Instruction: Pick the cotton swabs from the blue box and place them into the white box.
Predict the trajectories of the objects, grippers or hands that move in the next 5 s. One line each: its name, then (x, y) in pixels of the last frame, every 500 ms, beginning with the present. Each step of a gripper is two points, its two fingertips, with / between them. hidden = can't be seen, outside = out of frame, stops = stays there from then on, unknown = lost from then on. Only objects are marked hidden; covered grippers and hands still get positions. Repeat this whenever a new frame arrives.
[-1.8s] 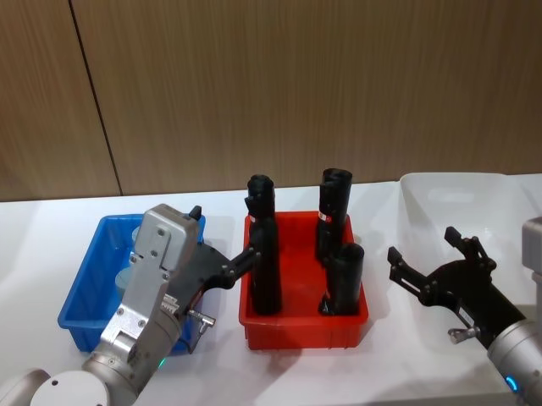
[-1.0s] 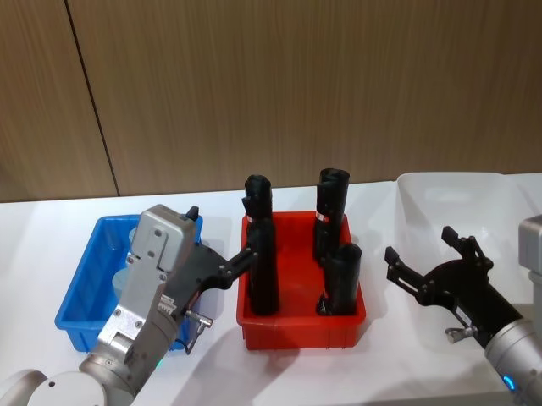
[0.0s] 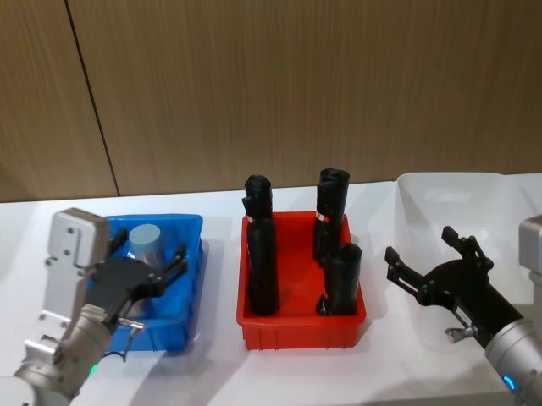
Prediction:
cotton swab jar with blue lid: (135, 292) (135, 292) (135, 292) (135, 292) (135, 292) (135, 292) (136, 290) (141, 272) (147, 250) (173, 242) (211, 252)
robot's left gripper: (124, 238)/(179, 253) (88, 260)/(143, 267) (81, 280)/(134, 285) (88, 282)/(139, 286) (98, 280)/(147, 284) (108, 283)/(154, 288) (119, 286)/(151, 289) (118, 271)/(150, 276) (131, 242)/(163, 251) (159, 229)/(190, 241) (198, 231)/(226, 248)

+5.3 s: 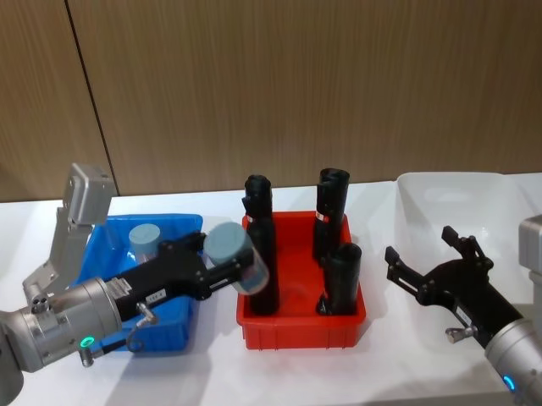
cotton swab jar with blue lid: (236, 258) (263, 281) (273, 292) (274, 294) (273, 294) (273, 294) (274, 294) (275, 294) (274, 294) stops
robot's left gripper: (224, 239)/(248, 259) (257, 263)/(276, 287) (264, 270)/(281, 295) stops
robot's right gripper: (389, 250)/(444, 230) (389, 250)/(444, 230) (389, 250)/(444, 230) (382, 254)/(434, 232) (369, 270)/(414, 238) (353, 305)/(386, 261) (328, 330)/(355, 280) (305, 337)/(331, 286) (285, 335)/(310, 284) (269, 332)/(293, 280) (259, 328)/(280, 282)

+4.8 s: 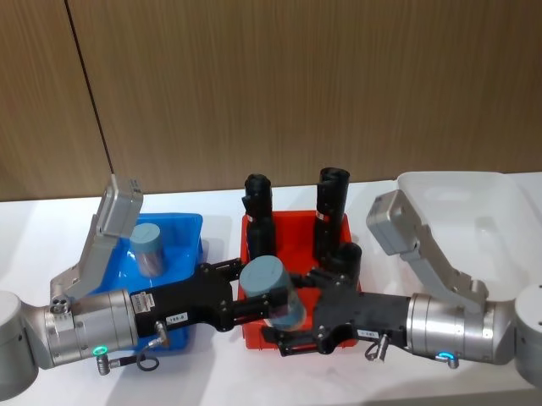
cotton swab jar with blue lid: (273, 294) (268, 297) (266, 299) (270, 296) (316, 277) (385, 244) (438, 218) (468, 245) (493, 287) (497, 295) (496, 295)
robot's left gripper: (266, 272)/(283, 297) (266, 272)/(283, 297) (262, 268)/(286, 302) (261, 266)/(286, 304) (261, 266)/(286, 304) (261, 266)/(286, 304) (261, 266)/(286, 304) (261, 266)/(286, 304) (261, 266)/(286, 305) (257, 263)/(288, 300) (248, 254)/(286, 289)
robot's right gripper: (262, 331)/(286, 279) (258, 323)/(274, 287) (254, 323)/(269, 289) (261, 319)/(276, 286) (305, 297)/(323, 268) (371, 261)/(392, 236) (423, 231)/(447, 211) (459, 215)/(489, 199) (466, 218)/(511, 199) (440, 230)/(487, 209) (411, 242)/(460, 221)

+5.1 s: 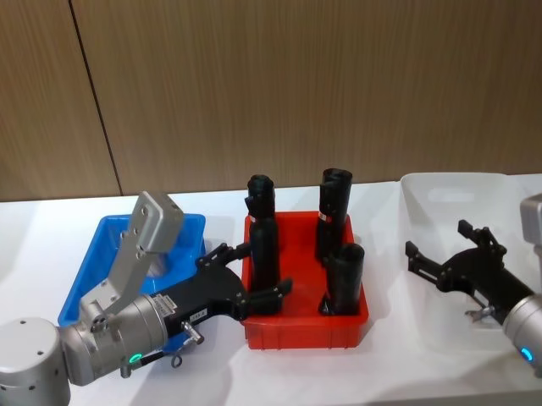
robot's left gripper: (246, 252)/(285, 287) (233, 242)/(278, 274) (216, 229)/(266, 258) (199, 218)/(253, 244) (196, 216)/(251, 241) stops
robot's right gripper: (406, 244)/(456, 223) (390, 250)/(444, 230) (389, 250)/(444, 230) (389, 250)/(444, 230) (388, 251)/(443, 231) (379, 258)/(430, 237) (358, 270)/(403, 247) (337, 272)/(379, 249) (321, 268)/(361, 245) (319, 260)/(350, 243) (323, 251)/(344, 240)

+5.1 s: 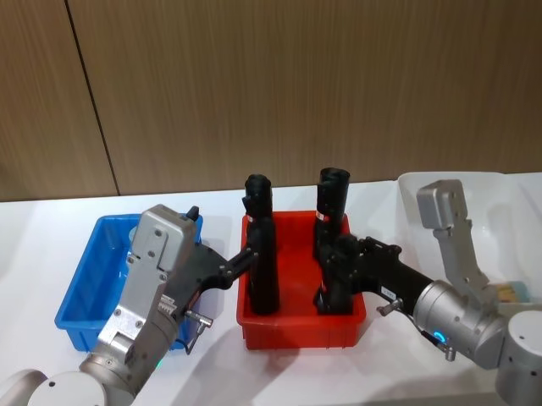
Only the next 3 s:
black garbage bag roll: (339, 277) (354, 239) (407, 186) (451, 174) (466, 196) (464, 220) (463, 243)
robot's right gripper: (323, 248)/(343, 237) (343, 198)/(361, 188) (405, 136)/(423, 128) (450, 128)/(468, 121) (461, 161)/(478, 155) (457, 180)/(486, 171) (452, 182)/(501, 167)

